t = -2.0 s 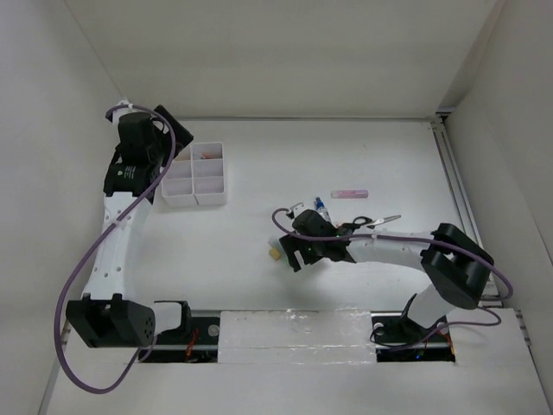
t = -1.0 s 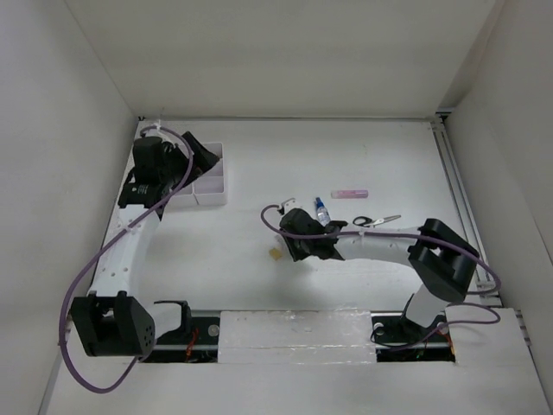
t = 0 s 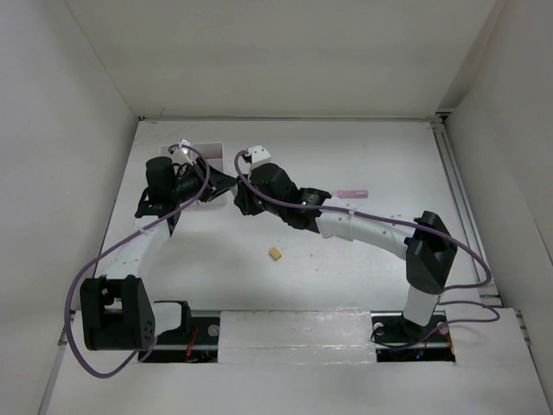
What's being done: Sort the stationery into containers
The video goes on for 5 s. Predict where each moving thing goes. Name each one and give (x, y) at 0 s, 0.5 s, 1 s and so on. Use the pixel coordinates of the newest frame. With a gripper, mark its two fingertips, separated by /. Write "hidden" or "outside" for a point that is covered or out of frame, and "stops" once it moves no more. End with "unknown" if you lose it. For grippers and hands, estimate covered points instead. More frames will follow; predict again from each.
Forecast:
green highlighter: (236, 189) (224, 174) (198, 163) (173, 152) (171, 153) (172, 156) hidden hidden hidden hidden (172, 156)
pink highlighter: (349, 194) (349, 194) (349, 194) (349, 194) (349, 194) (349, 194) (349, 194) (349, 194) (356, 200) (354, 185) (323, 158)
robot's left gripper: (233, 183)/(236, 180) (214, 159)/(216, 157) (161, 133)/(163, 130) (154, 140)/(156, 137) (155, 146)/(165, 132) (158, 117)/(181, 92) (194, 111)/(224, 93) (199, 112)/(229, 96) (200, 112)/(230, 96) (232, 130)/(258, 117) (272, 148)/(296, 143)
robot's right gripper: (236, 199)/(243, 197) (235, 210)/(263, 200) (266, 219)/(293, 209) (266, 220)/(293, 210) (271, 218)/(298, 208) (338, 174)/(367, 185) (371, 173)/(387, 195) (357, 187)/(368, 204) (363, 197)/(366, 203) (364, 181)/(367, 187) (331, 147)/(334, 154)

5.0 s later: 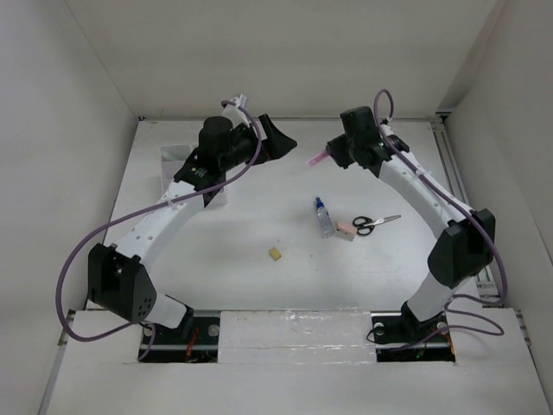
pink highlighter: (321, 156) (314, 174) (321, 165) (309, 162) (303, 165) (298, 165) (294, 168) (290, 163) (267, 153) (186, 117) (165, 137)
robot's left gripper: (272, 148)/(296, 143) (282, 157)/(303, 155) (285, 167)/(304, 172) (300, 174)/(322, 184) (279, 162)/(305, 163) (284, 160)/(298, 160) (288, 160)/(291, 160) (288, 156)/(292, 156) (276, 150)/(280, 149) (169, 110)/(173, 107) (160, 135)/(163, 132)
robot's right gripper: (331, 147)/(334, 154) (326, 167)/(326, 175) (329, 166)/(328, 173) (315, 156)/(314, 164) (307, 160)/(306, 168) (303, 161)/(301, 168) (300, 163)/(299, 170) (298, 157)/(295, 168) (304, 153)/(299, 169) (353, 157)/(349, 172) (359, 177)/(359, 192)

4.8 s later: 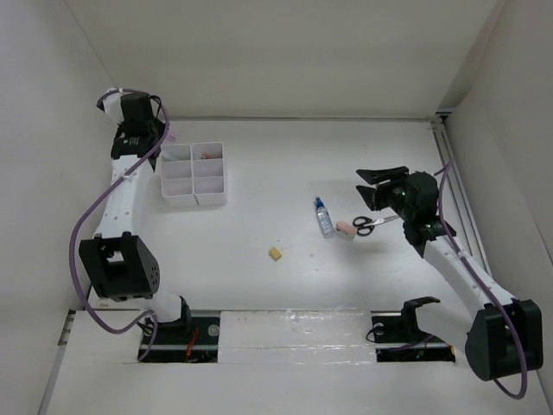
pink highlighter: (162, 134) (168, 142) (174, 151) (175, 155) hidden hidden hidden hidden (175, 156) stops
small yellow eraser: (275, 253) (275, 253) (275, 253) (275, 253) (275, 253) (275, 253) hidden hidden hidden hidden (253, 210)
robot's left gripper: (155, 130)/(158, 126) (162, 138)/(165, 135) (167, 147)/(169, 144) (161, 157)/(179, 135) (161, 130)/(186, 106) (174, 173)/(203, 156) (182, 192)/(212, 180) (182, 192)/(212, 179) (185, 191)/(215, 180) (231, 205)/(251, 201) (238, 205)/(253, 203)
robot's right gripper: (358, 171)/(358, 186) (361, 185)/(362, 199) (364, 187)/(365, 201) (365, 184)/(367, 201) (315, 185)/(335, 191) (277, 250)/(298, 241) (274, 258)/(291, 248) (270, 256)/(282, 249) (273, 253)/(279, 251) (269, 227)/(275, 223) (251, 213)/(257, 209)

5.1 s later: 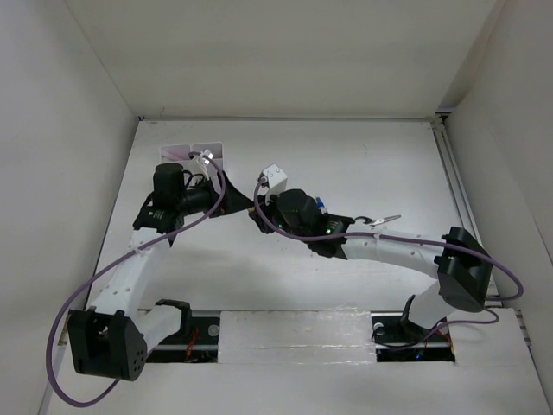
small yellow eraser: (252, 209) (250, 205) hidden hidden hidden (183, 176) hidden hidden hidden hidden hidden
clear bottle with blue cap: (324, 217) (324, 217) (324, 217) hidden hidden (324, 217) (324, 217) (324, 217) (317, 218) (310, 227) (285, 210)
robot's left gripper: (239, 205)/(253, 203) (245, 205)/(249, 204) (242, 200)/(244, 199) (190, 173)/(192, 170) (172, 166)/(174, 164) (170, 176)/(180, 162) (183, 161)/(206, 137) (198, 170)/(227, 152) (192, 177)/(223, 162) (206, 188)/(235, 175) (248, 203)/(268, 194)
robot's right gripper: (250, 212)/(256, 208) (246, 210)/(251, 206) (235, 215)/(259, 197) (265, 215)/(292, 201) (280, 219)/(306, 206) (283, 221)/(310, 207) (312, 206)/(341, 201) (309, 211)/(334, 205) (310, 223)/(325, 219) (307, 229)/(316, 227) (283, 217)/(291, 214)

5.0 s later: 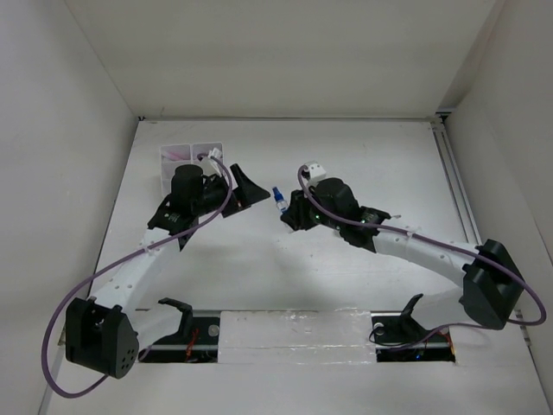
clear bottle with blue cap: (284, 209) (262, 204) (250, 200) (241, 196) (206, 168) hidden hidden hidden hidden hidden (213, 171)
robot's left gripper: (250, 202)/(269, 193) (260, 198)/(269, 194) (259, 197)/(264, 195) (238, 189)/(245, 185) (192, 154)/(198, 147) (189, 151)/(195, 145) (190, 153)/(196, 147) (192, 150)/(198, 144) (195, 154)/(201, 148) (198, 159)/(204, 153) (194, 159)/(211, 143)
robot's right gripper: (281, 217)/(289, 213) (255, 207)/(262, 203) (250, 210)/(260, 205) (250, 210)/(272, 200) (275, 217)/(298, 207) (289, 216)/(312, 206) (292, 219)/(315, 210) (292, 220)/(316, 210) (294, 221)/(317, 211) (298, 219)/(321, 209) (299, 221)/(322, 211)

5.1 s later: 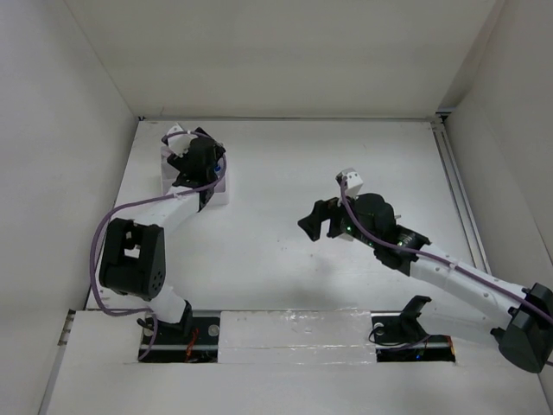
pink and white mini stapler: (346, 231) (346, 231) (346, 231) (346, 231) hidden hidden hidden (292, 210) (289, 200) (282, 197) (279, 194)
robot's left gripper: (194, 158)/(211, 142) (205, 135)/(233, 115) (228, 163)/(258, 151) (238, 167)/(268, 158) (239, 167)/(268, 159) (239, 167)/(269, 159) (268, 184)/(291, 182) (279, 196)/(295, 195) (273, 197)/(289, 193) (277, 194)/(283, 192) (275, 194)/(281, 191)
robot's right gripper: (299, 220)/(322, 211) (312, 216)/(338, 211) (332, 216)/(359, 216) (328, 229)/(354, 228) (322, 238)/(344, 237) (332, 234)/(340, 234) (304, 221)/(311, 218) (286, 216)/(291, 211) (281, 207)/(287, 203) (272, 204)/(278, 200) (269, 204)/(279, 198)

